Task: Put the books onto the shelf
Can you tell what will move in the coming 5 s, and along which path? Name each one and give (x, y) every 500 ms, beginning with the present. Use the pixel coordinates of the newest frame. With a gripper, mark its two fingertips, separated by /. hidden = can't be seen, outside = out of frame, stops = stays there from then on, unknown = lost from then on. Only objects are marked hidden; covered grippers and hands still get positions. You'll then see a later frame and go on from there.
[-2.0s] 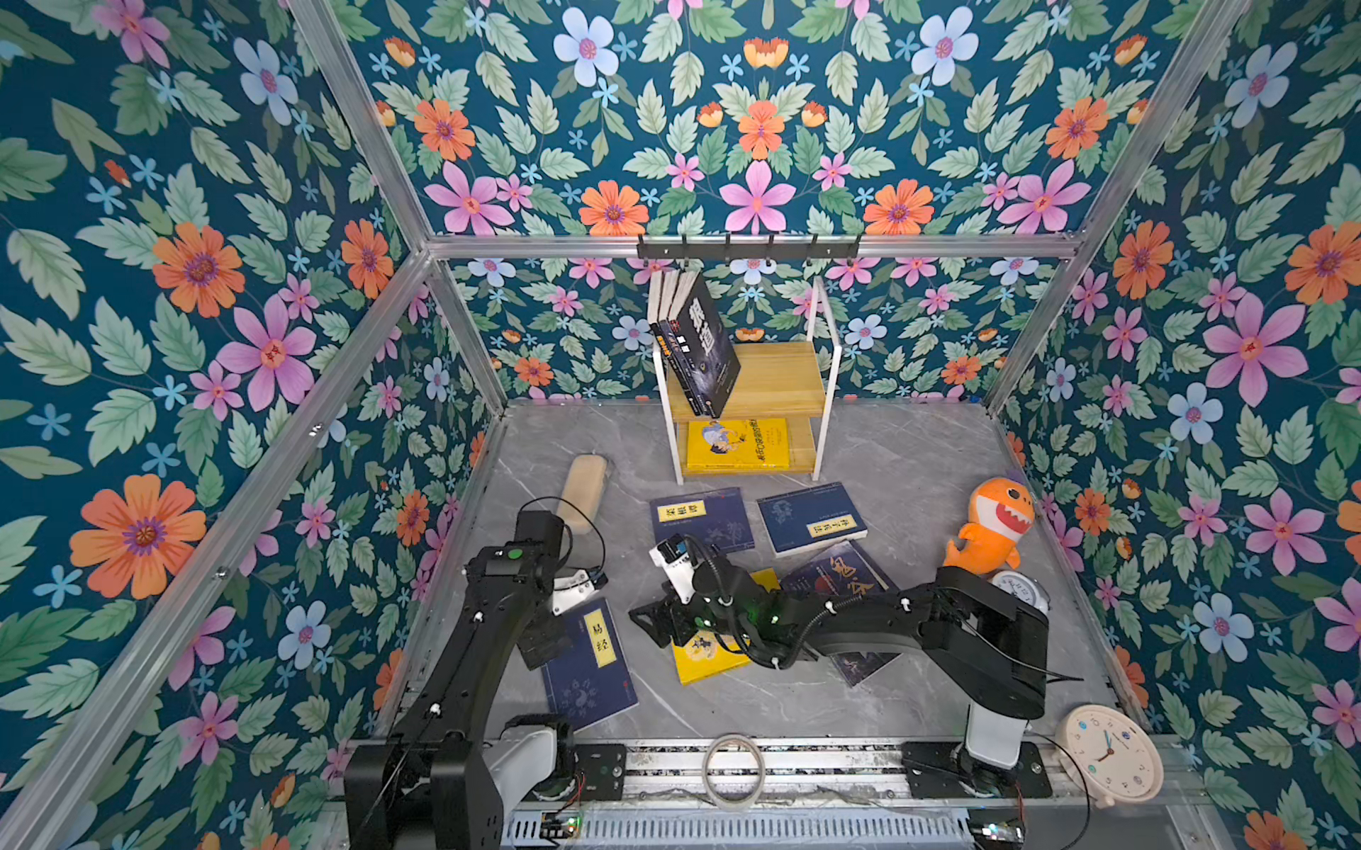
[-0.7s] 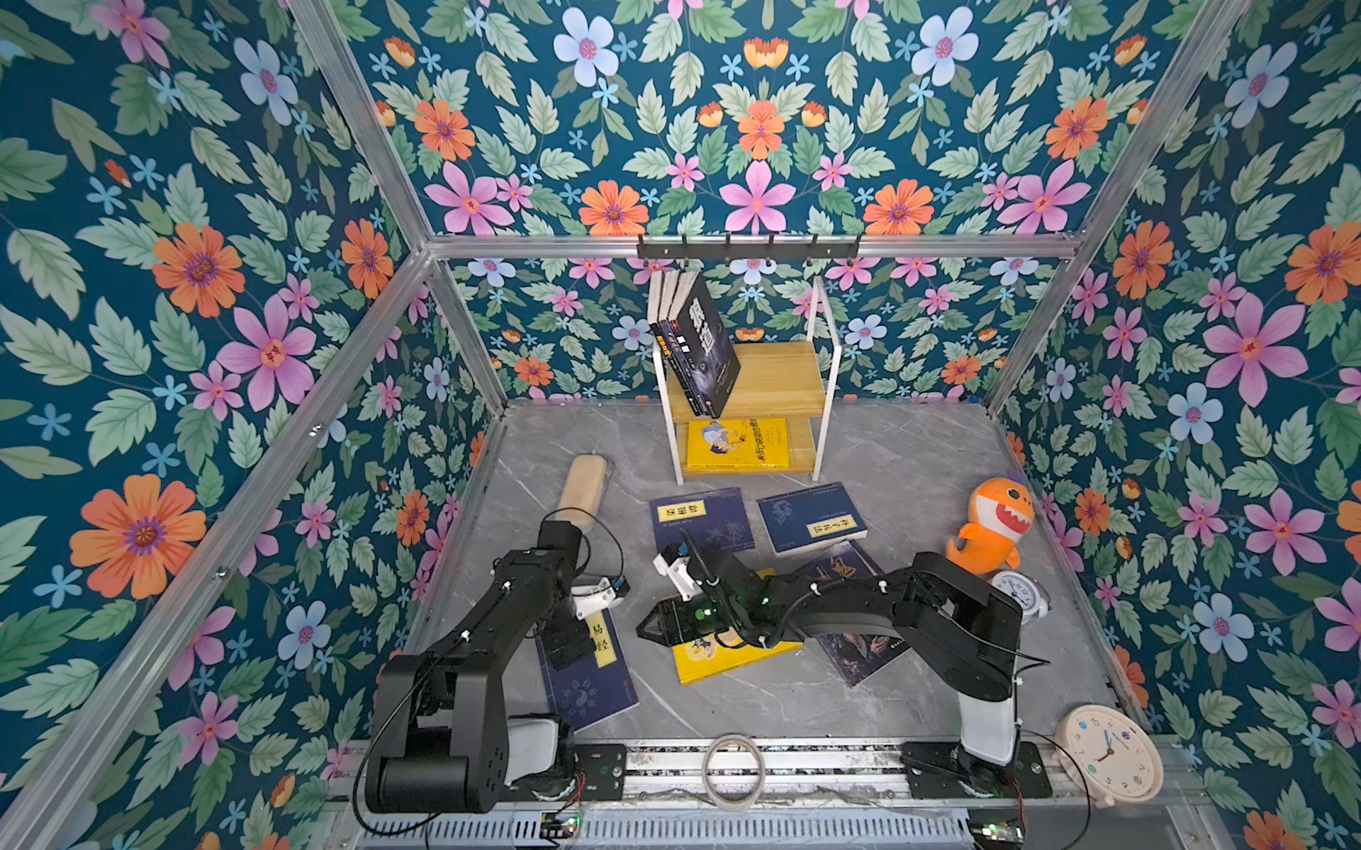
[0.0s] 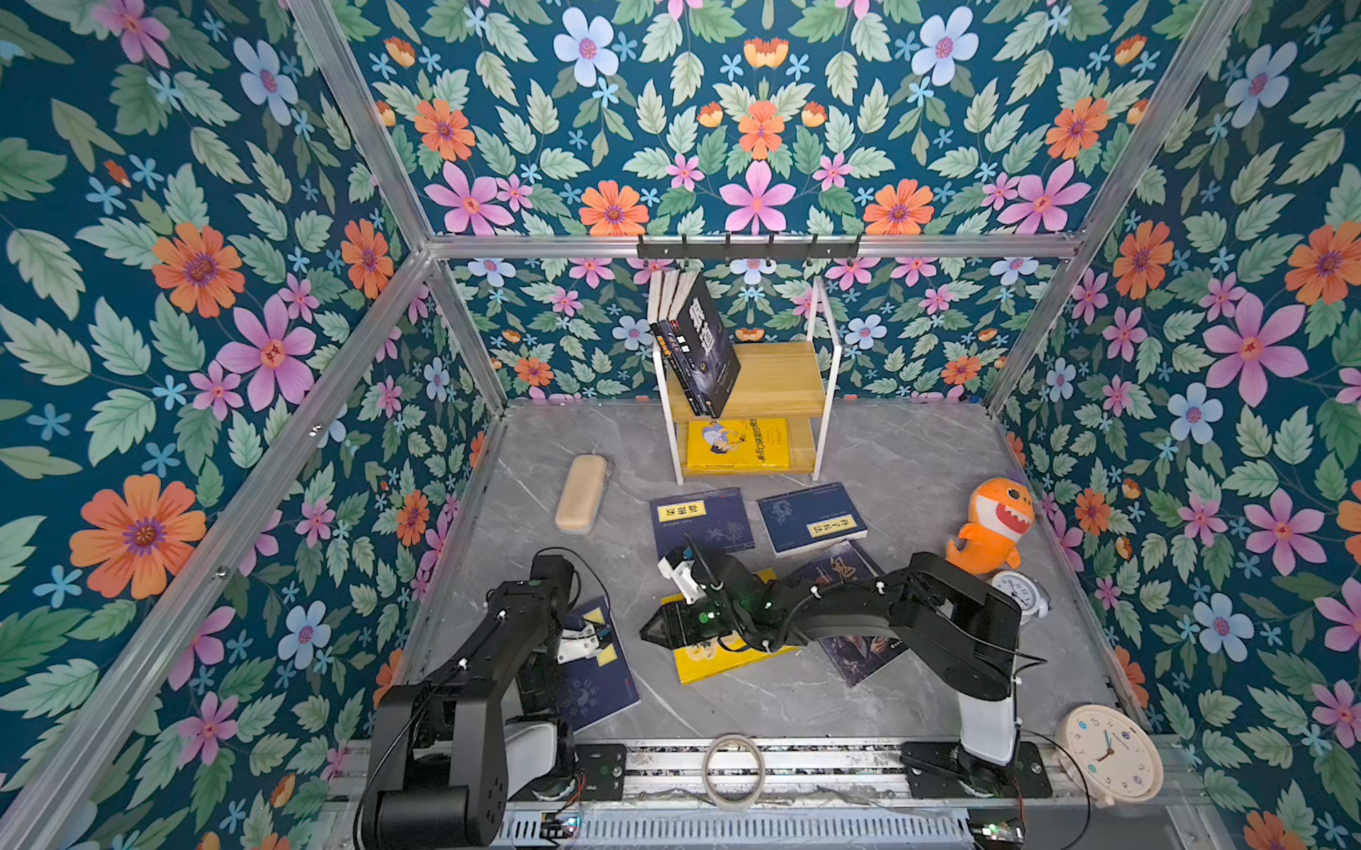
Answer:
navy book with short yellow title label: (585, 665) (620, 623) (627, 614) (627, 614) (626, 613) (625, 609) (632, 600) (644, 592) (649, 582) (638, 546) (653, 474)
robot's left gripper: (531, 657)/(543, 711) (565, 578)/(594, 621) (562, 535)/(611, 552) (555, 567)/(600, 550) (576, 593)/(604, 567) (583, 589)/(602, 568) (592, 582)/(603, 568) (612, 578)/(626, 559) (624, 570)/(628, 564) (611, 520)/(613, 519) (626, 445)/(628, 445)
robot's right gripper: (642, 634)/(661, 629) (637, 631)/(656, 628) (657, 591)/(677, 592) (652, 574)/(673, 578) (640, 581)/(660, 585) (631, 582)/(651, 586) (626, 577)/(644, 581) (643, 572)/(660, 577) (646, 566)/(662, 573) (668, 546)/(692, 556) (707, 521)/(730, 522)

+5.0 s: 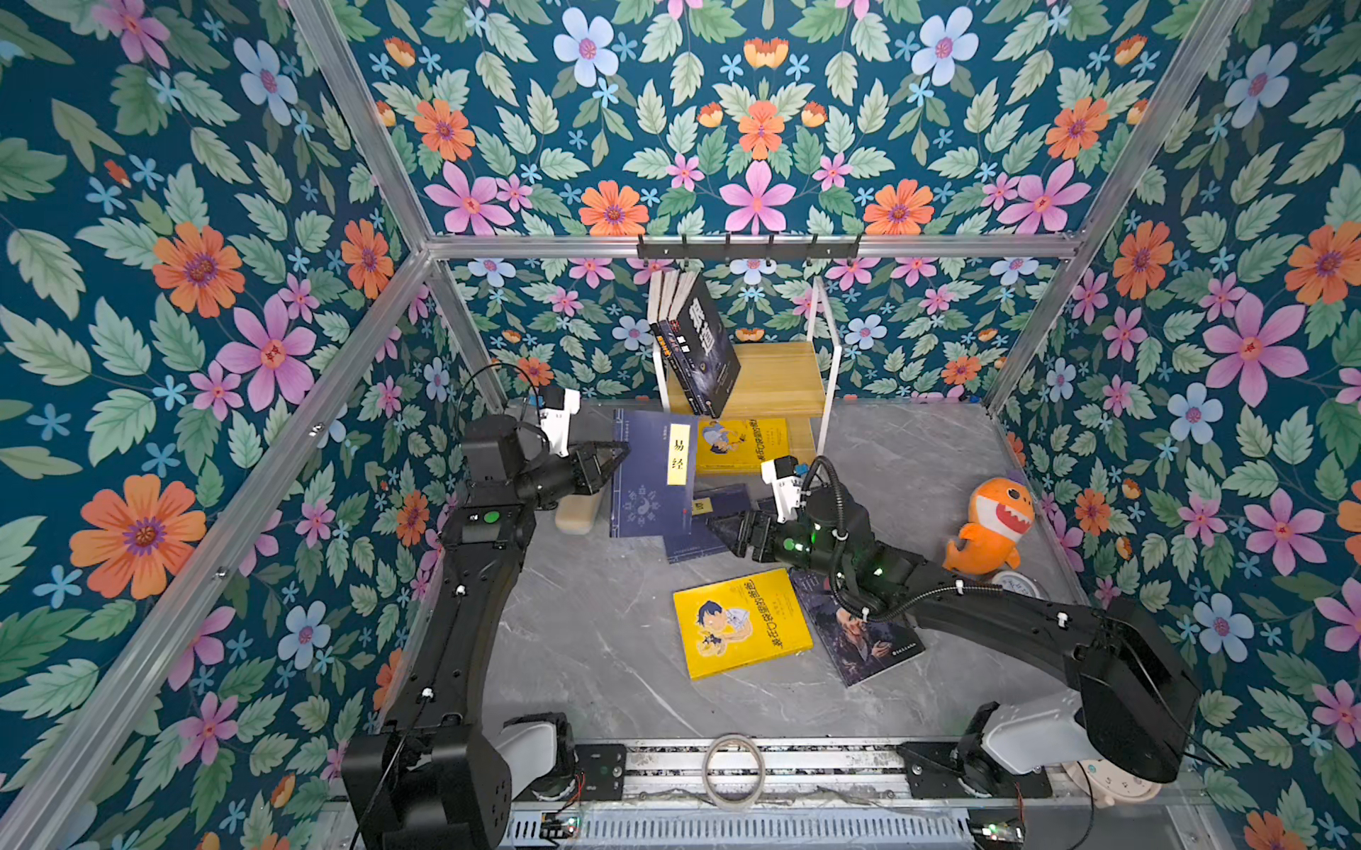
navy book with short yellow title label: (653, 474) (672, 480) (676, 491) (672, 482) (694, 513) (716, 545) (718, 574) (716, 575) (709, 566) (705, 545) (705, 531)
robot's left gripper: (626, 445)/(628, 445) (646, 452)/(647, 453) (649, 461)/(649, 463) (644, 454)/(646, 457) (613, 423)/(644, 441) (648, 455)/(671, 494) (690, 508)/(700, 551) (704, 538)/(705, 542) (696, 531)/(698, 534) (687, 512)/(689, 514) (679, 503)/(681, 502)
robot's right gripper: (707, 521)/(730, 522) (704, 509)/(734, 491) (698, 490)/(710, 472) (696, 487)/(696, 485) (721, 511)/(721, 508) (743, 546)/(744, 543) (738, 569)/(738, 566) (737, 571)/(737, 565) (761, 560)/(774, 534) (752, 572)/(771, 538) (735, 585)/(752, 550)

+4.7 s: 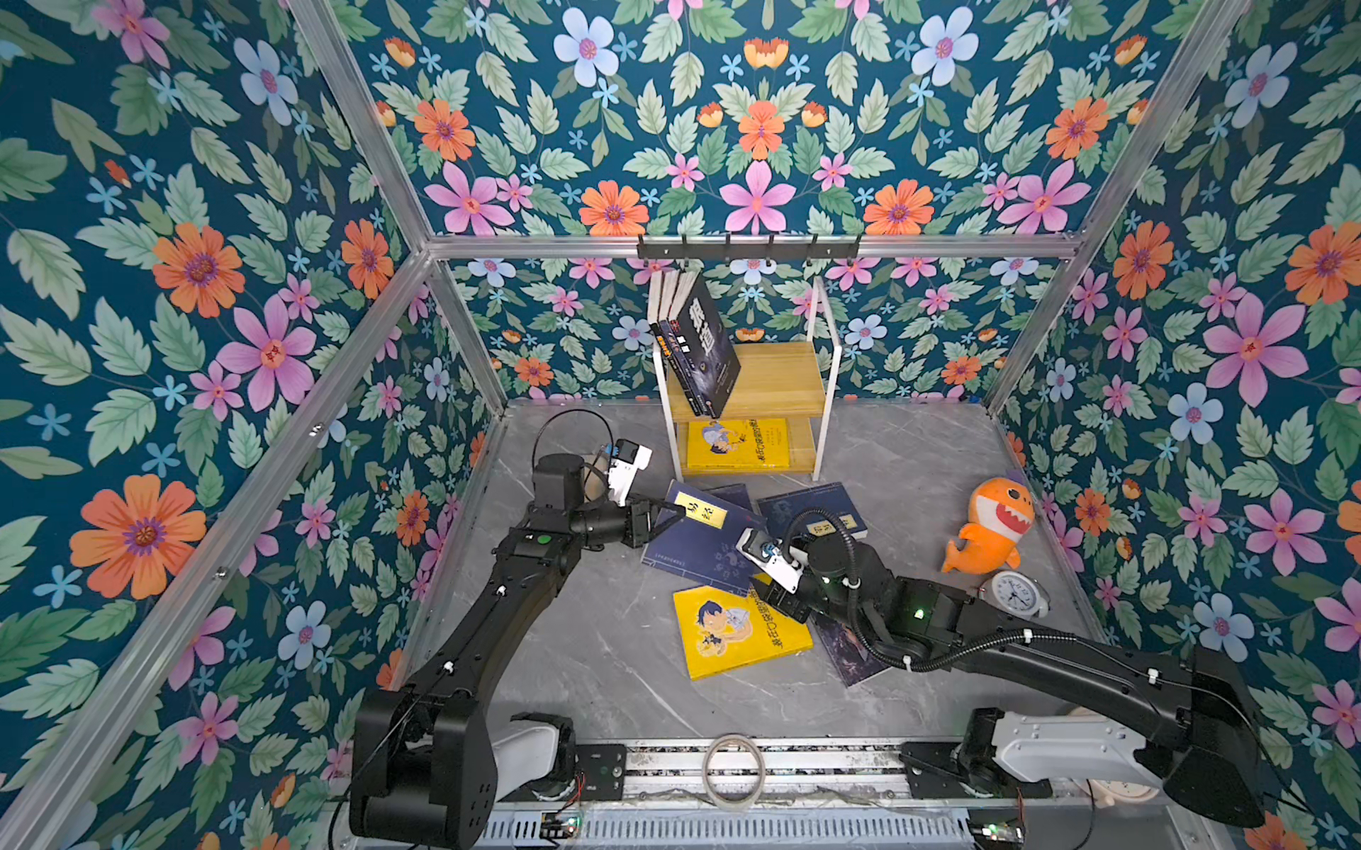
navy book with short yellow title label: (704, 535) (706, 527) (708, 521) (714, 517) (737, 498) (742, 472) (746, 450) (742, 448) stops
robot's left gripper: (682, 509)/(684, 510) (677, 502)/(679, 501) (675, 496)/(676, 495) (649, 490)/(659, 483) (586, 484)/(626, 470) (571, 484)/(618, 474) stops
robot's right gripper: (746, 578)/(765, 543) (729, 583)/(746, 548) (707, 560)/(718, 536) (725, 535)/(727, 531) (755, 513)/(756, 509) (761, 483)/(761, 480) (747, 458)/(748, 455) (748, 470)/(748, 467) (743, 462)/(743, 459) (746, 481)/(748, 464) (745, 474)/(747, 464)

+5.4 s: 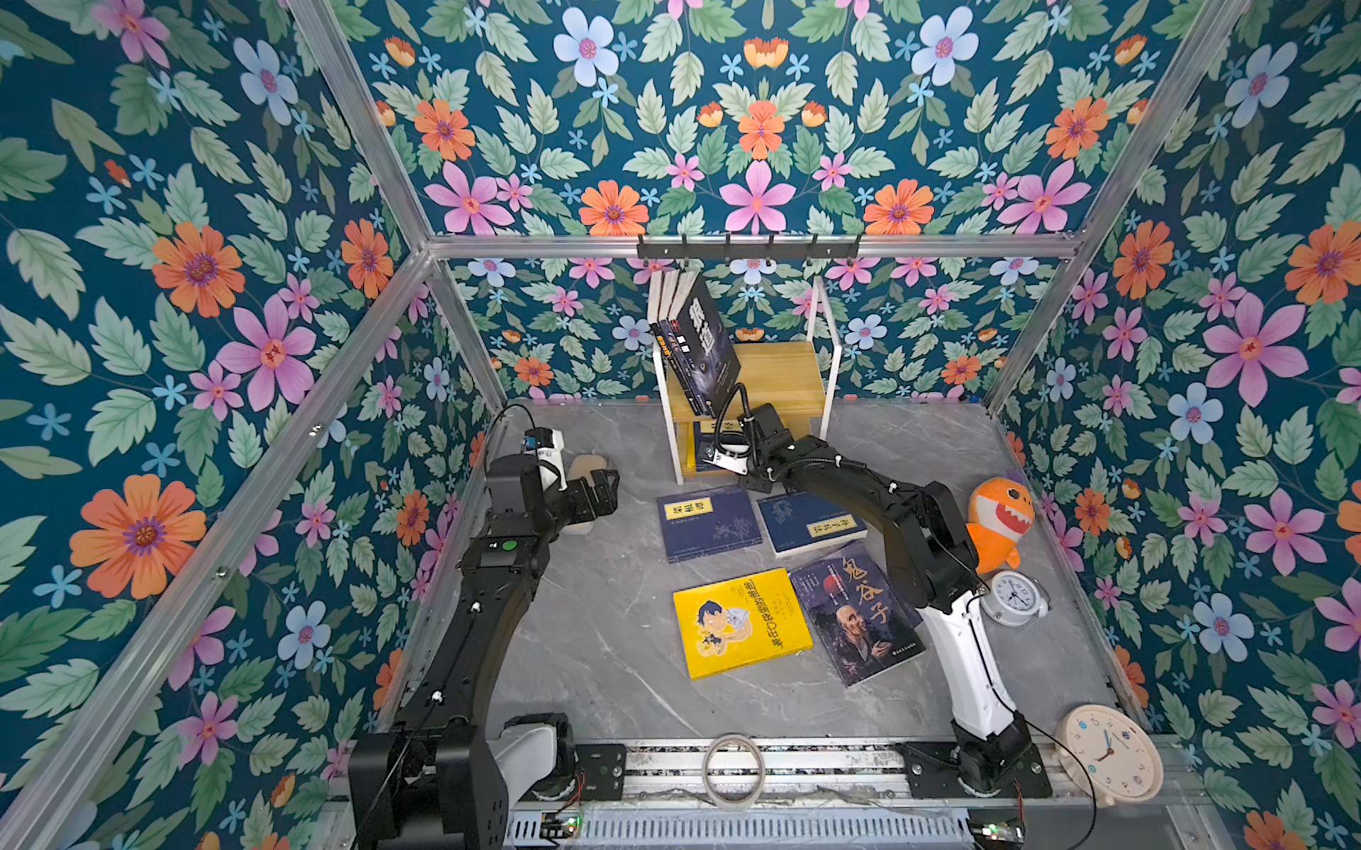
robot's left gripper: (568, 484)/(616, 475) (568, 484)/(616, 475) (568, 485)/(616, 475) (568, 485)/(615, 475) (567, 485)/(615, 476) (590, 511)/(631, 497) (617, 533)/(654, 515) (626, 533)/(662, 515) (639, 531)/(664, 516) (643, 534)/(654, 526) (649, 529)/(650, 528)
robot's right gripper: (744, 467)/(745, 460) (730, 469)/(732, 459) (724, 464)/(726, 457) (718, 461)/(720, 455) (724, 468)/(727, 459) (741, 507)/(754, 497) (741, 522)/(758, 519) (730, 523)/(748, 522) (717, 530)/(734, 528) (716, 533)/(733, 531) (727, 545)/(745, 542)

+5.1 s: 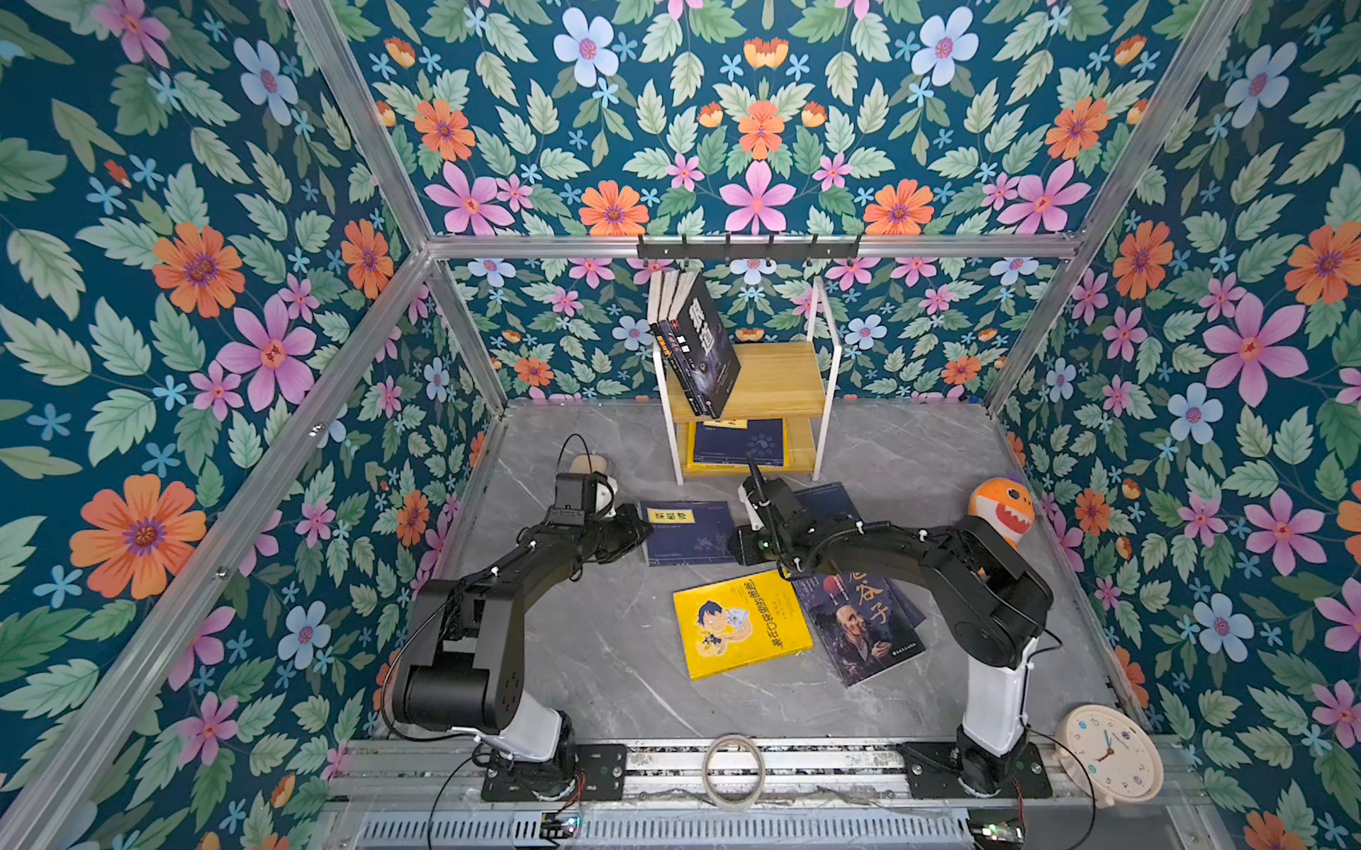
navy book with yellow title label: (689, 531) (699, 538) (703, 540) (706, 540) (700, 522) (717, 487) (738, 461) (746, 451) stops
robot's left gripper: (649, 530)/(651, 529) (663, 536)/(665, 535) (666, 535)/(667, 534) (646, 524)/(666, 514) (594, 510)/(630, 502) (579, 507)/(627, 503) (590, 504)/(638, 506) (594, 504)/(641, 508) stops
robot's right gripper: (729, 546)/(748, 543) (709, 577)/(727, 555) (697, 573)/(711, 548) (708, 554)/(709, 551) (710, 536)/(712, 532) (741, 488)/(742, 484) (748, 473)/(749, 470) (750, 444)/(751, 441) (745, 450)/(746, 447) (739, 442)/(740, 438) (736, 467)/(740, 448)

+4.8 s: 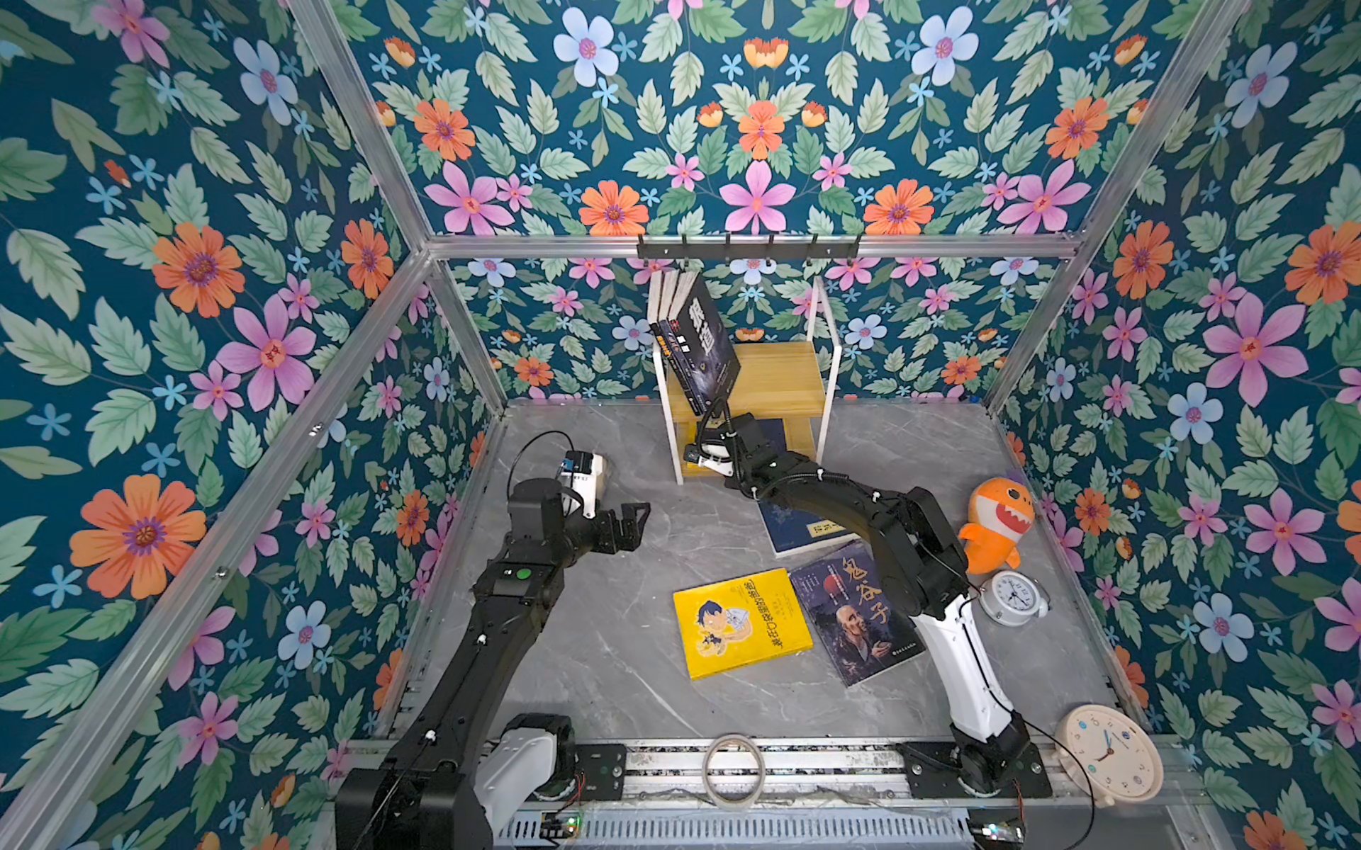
thick blue book with pale label: (810, 518) (810, 518) (810, 518) (810, 518) (810, 518) (810, 518) (810, 518) (810, 518) (773, 530) (704, 544) (684, 546)
robot's left gripper: (601, 503)/(649, 507) (600, 502)/(647, 506) (599, 502)/(646, 506) (598, 502)/(645, 506) (597, 503)/(645, 507) (597, 503)/(645, 507) (597, 505)/(644, 508) (595, 505)/(642, 507) (596, 510)/(643, 510) (597, 524)/(643, 520) (598, 551)/(637, 535)
robot's right gripper: (737, 459)/(740, 446) (741, 471)/(748, 450) (744, 471)/(749, 457) (737, 464)/(741, 454) (735, 462)/(738, 453) (748, 469)/(757, 452) (820, 480)/(847, 472) (833, 496)/(858, 500) (799, 514)/(818, 520) (728, 531)/(747, 535) (724, 542)/(744, 547)

